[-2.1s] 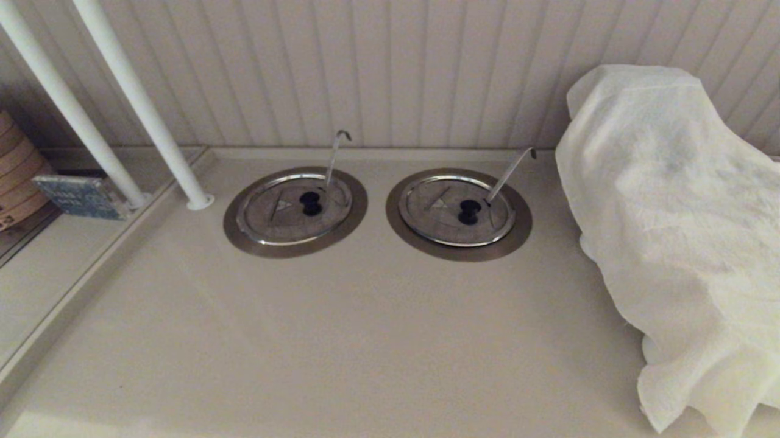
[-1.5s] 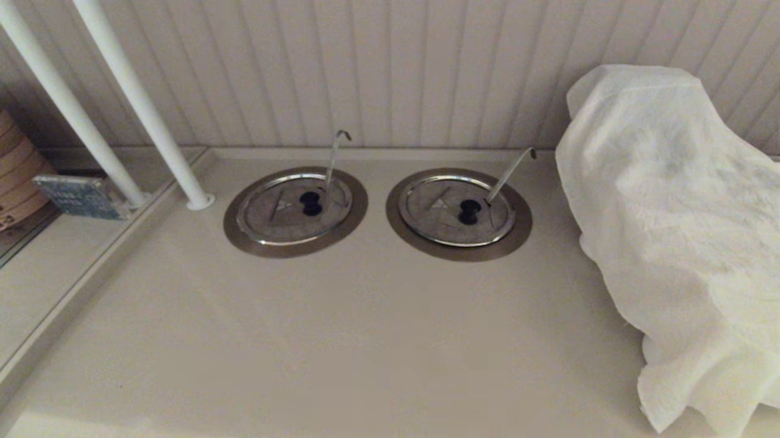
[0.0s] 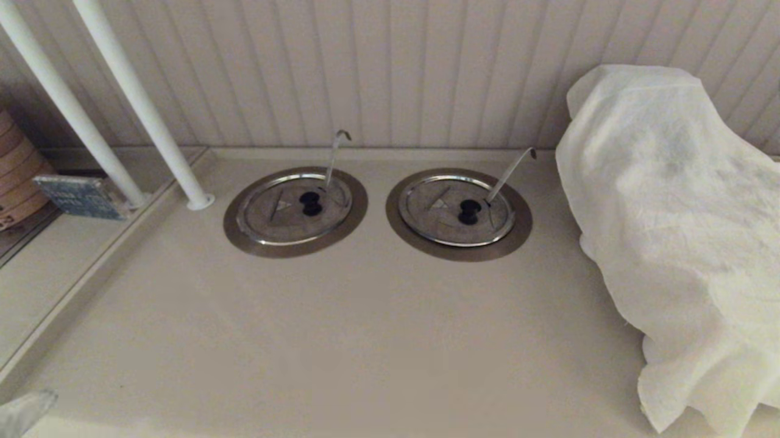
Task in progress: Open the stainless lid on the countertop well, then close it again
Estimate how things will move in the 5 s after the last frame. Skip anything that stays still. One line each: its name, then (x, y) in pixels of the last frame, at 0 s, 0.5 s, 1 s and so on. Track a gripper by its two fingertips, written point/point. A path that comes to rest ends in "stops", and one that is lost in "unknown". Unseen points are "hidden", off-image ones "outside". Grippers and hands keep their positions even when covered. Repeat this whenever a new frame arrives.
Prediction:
robot's left gripper: (47, 393)/(50, 394) (149, 226)/(152, 226) (219, 103)/(221, 103) (261, 160)/(263, 160) (286, 183)/(316, 183) (287, 183)/(327, 181) (279, 189)/(323, 185) (277, 197)/(323, 194) (278, 202)/(324, 199) (272, 203)/(318, 199) (268, 202)/(314, 198)

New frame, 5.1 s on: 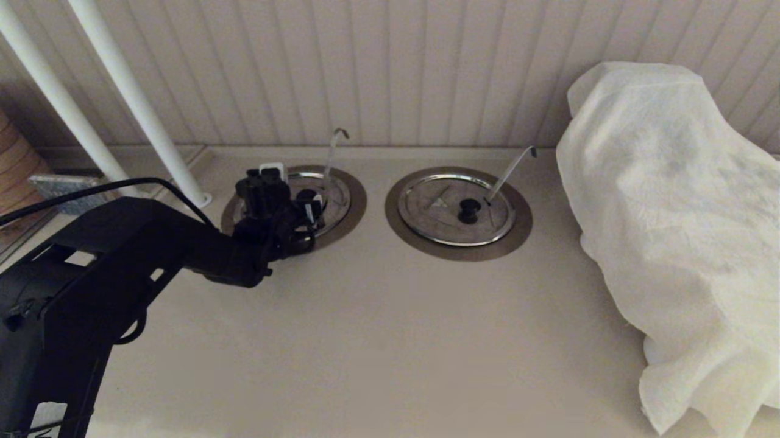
hinged stainless lid with black knob: (300, 206) (293, 200) (277, 194) (262, 198) (248, 208) stops
robot's left gripper: (267, 201)/(313, 197) (256, 192)/(303, 187) (238, 183)/(287, 176) (214, 186)/(265, 180) (159, 180)/(216, 173) (123, 137)/(190, 128) (199, 131)/(259, 125) (272, 135)/(324, 132) (293, 165)/(339, 163) (296, 180)/(339, 178) (298, 187)/(339, 186)

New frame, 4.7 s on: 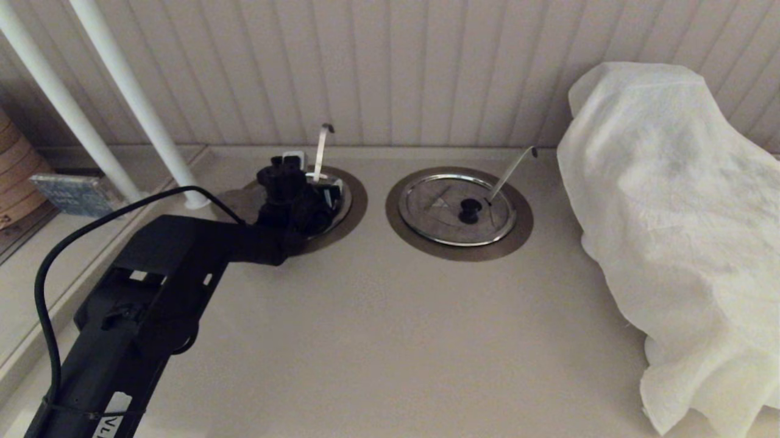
hinged stainless lid with black knob: (246, 209) (246, 209) (246, 209) (246, 209) (246, 209) (246, 209) (246, 209) (246, 209) (244, 207) (235, 198) (228, 190)
metal ladle with hooked handle: (318, 170) (318, 170) (318, 170) (318, 170) (318, 170) (318, 170) (317, 170) (317, 170) (317, 168) (312, 157) (308, 147)
robot's left gripper: (298, 184)/(340, 182) (298, 188)/(339, 186) (308, 187)/(329, 187) (317, 187)/(318, 187) (312, 174)/(313, 174) (302, 160)/(303, 159) (284, 168)/(312, 167) (257, 159)/(300, 159) (256, 153)/(303, 152) (254, 151)/(304, 150) (264, 135)/(314, 130)

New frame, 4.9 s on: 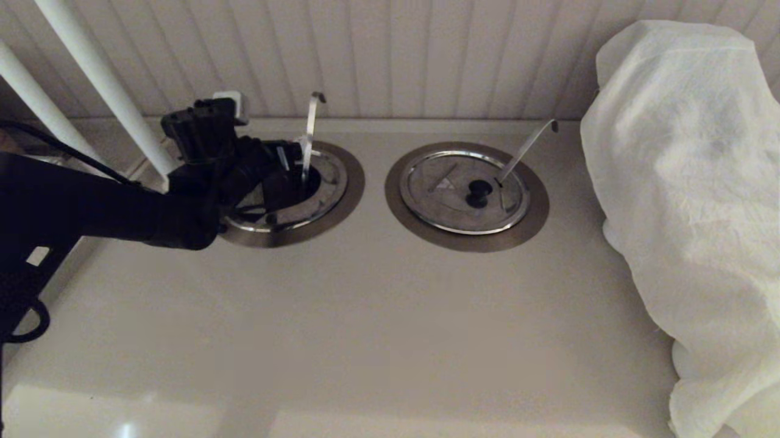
metal ladle with hooked handle: (308, 147) (308, 147) (308, 147) (308, 147) (306, 147) (296, 146) (283, 130) (276, 113) (270, 122) stops
robot's left gripper: (258, 139)/(308, 137) (283, 149)/(328, 142) (285, 159)/(329, 152) (288, 161)/(323, 155) (302, 159)/(305, 159) (299, 156)/(301, 156) (288, 133)/(290, 133) (284, 111)/(286, 110) (289, 134)/(291, 134) (267, 132)/(269, 132) (288, 126)/(290, 125)

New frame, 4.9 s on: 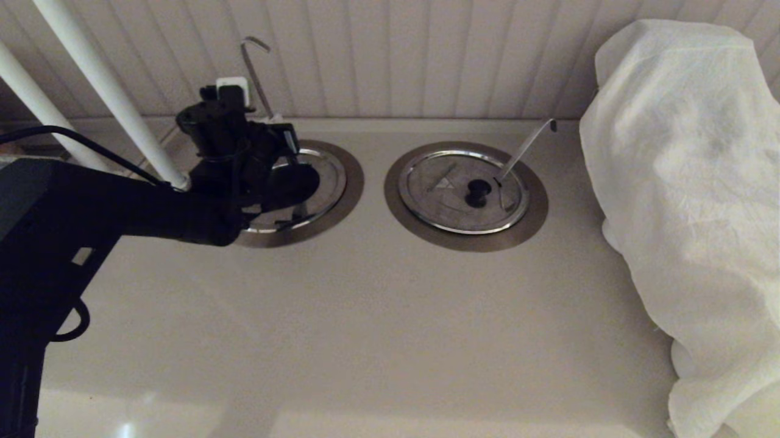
metal ladle with hooked handle: (272, 119) (264, 125) (257, 130) (261, 132) (279, 140) (277, 140) (266, 137) (286, 143) (294, 142) (304, 141) (310, 142)
robot's left gripper: (276, 116)/(278, 116) (302, 144)/(304, 144) (263, 137)/(265, 137) (267, 121)/(269, 121) (296, 138)/(298, 138) (277, 150)/(279, 150) (273, 134)/(275, 134) (295, 146)/(298, 146) (292, 146)/(301, 145) (282, 148)/(317, 146) (276, 142)/(321, 139)

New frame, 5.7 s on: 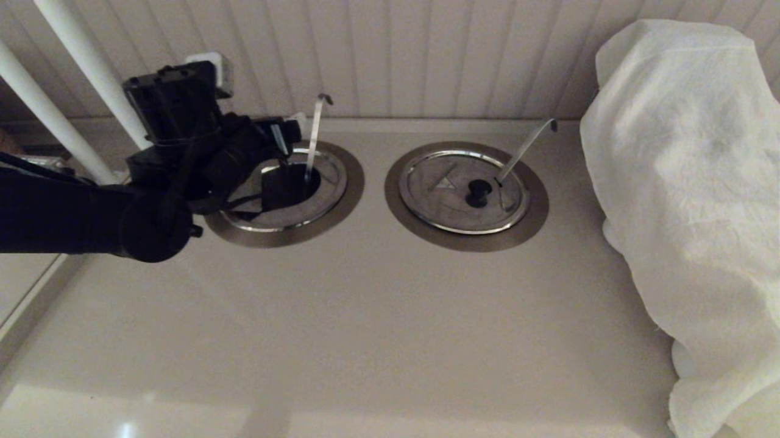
hinged stainless lid with black knob: (228, 190) (228, 190) (228, 190) (228, 190) (228, 190) (231, 187) (233, 183) (243, 180) (267, 175) (281, 183) (290, 187)
robot's left gripper: (242, 123)/(302, 116) (182, 191)/(236, 157) (192, 218)/(235, 178) (197, 206)/(239, 169) (197, 198)/(239, 161) (197, 194)/(239, 157) (201, 187)/(244, 150) (224, 172)/(268, 137) (251, 168)/(296, 136) (259, 166)/(305, 134) (250, 183)/(302, 159)

